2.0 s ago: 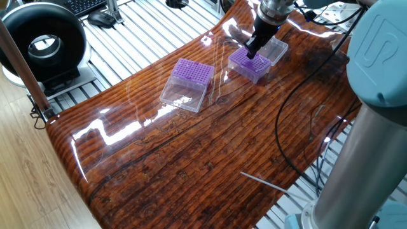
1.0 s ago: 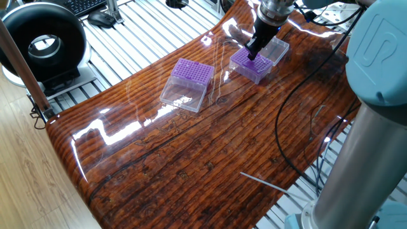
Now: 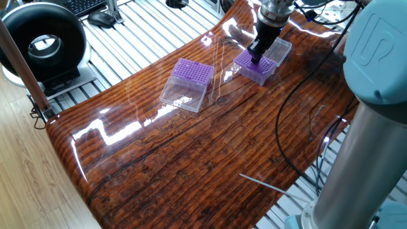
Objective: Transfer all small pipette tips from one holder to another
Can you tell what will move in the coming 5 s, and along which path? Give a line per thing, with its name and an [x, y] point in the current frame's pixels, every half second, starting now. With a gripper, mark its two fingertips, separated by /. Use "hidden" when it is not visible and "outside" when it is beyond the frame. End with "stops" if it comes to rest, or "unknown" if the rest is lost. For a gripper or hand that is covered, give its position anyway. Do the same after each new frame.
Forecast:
gripper: [252, 64]/[256, 61] [252, 63]/[256, 60] [251, 62]/[255, 60] [244, 61]/[248, 58] [233, 61]/[237, 58] [222, 62]/[227, 59] [219, 61]/[220, 61] [219, 60]/[220, 60] [217, 60]/[217, 60] [214, 62]/[219, 59] [214, 62]/[220, 59]

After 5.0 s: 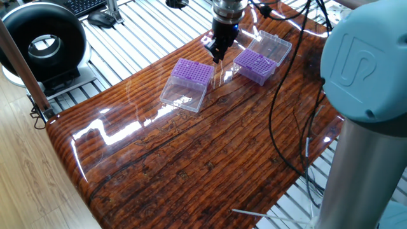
gripper: [207, 60]/[213, 56] [196, 60]/[203, 56] [189, 62]/[195, 58] [184, 63]/[190, 59] [182, 64]/[188, 61] [182, 65]/[187, 62] stops

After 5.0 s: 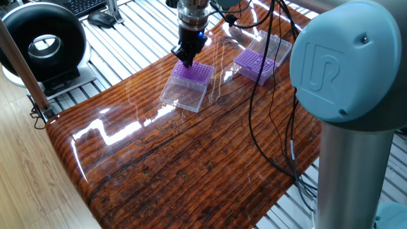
gripper: [184, 66]/[189, 64] [183, 67]/[187, 65] [182, 67]/[186, 65] [182, 67]/[183, 66] [183, 66]/[183, 66] [183, 65]/[183, 65] [184, 63]/[184, 63] [186, 61]/[186, 60] [188, 58]/[189, 58] [192, 56]/[192, 56] [198, 52]/[198, 52]

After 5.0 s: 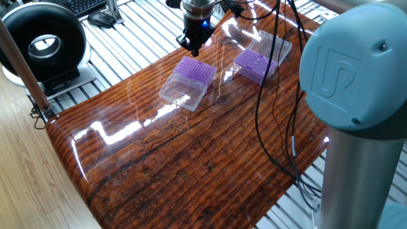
gripper: [193, 55]/[193, 55] [199, 51]/[200, 51] [213, 46]/[214, 46] [227, 44]/[227, 44] [238, 45]/[238, 45] [246, 48]/[246, 47] [251, 50]/[251, 49] [252, 50]/[253, 50] [253, 51]/[253, 51] [252, 51]/[252, 51] [248, 51]/[248, 51]

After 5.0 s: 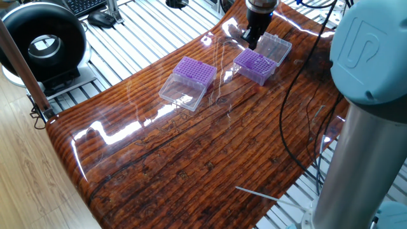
gripper: [246, 51]/[246, 50] [247, 51]/[247, 51] [248, 52]/[248, 52] [248, 54]/[250, 53] [248, 57]/[251, 54] [248, 58]/[252, 55] [246, 58]/[250, 55] [238, 58]/[242, 55] [221, 58]/[225, 55] [202, 57]/[207, 55] [188, 60]/[194, 57]

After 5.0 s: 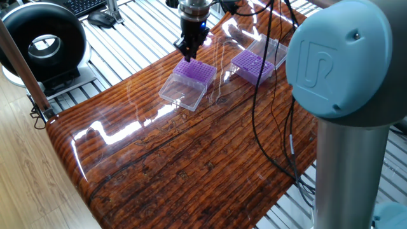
gripper: [186, 61]/[193, 57] [181, 64]/[187, 60] [180, 64]/[186, 60] [181, 63]/[186, 60] [180, 64]/[185, 60] [181, 64]/[186, 61] [181, 64]/[185, 61] stops

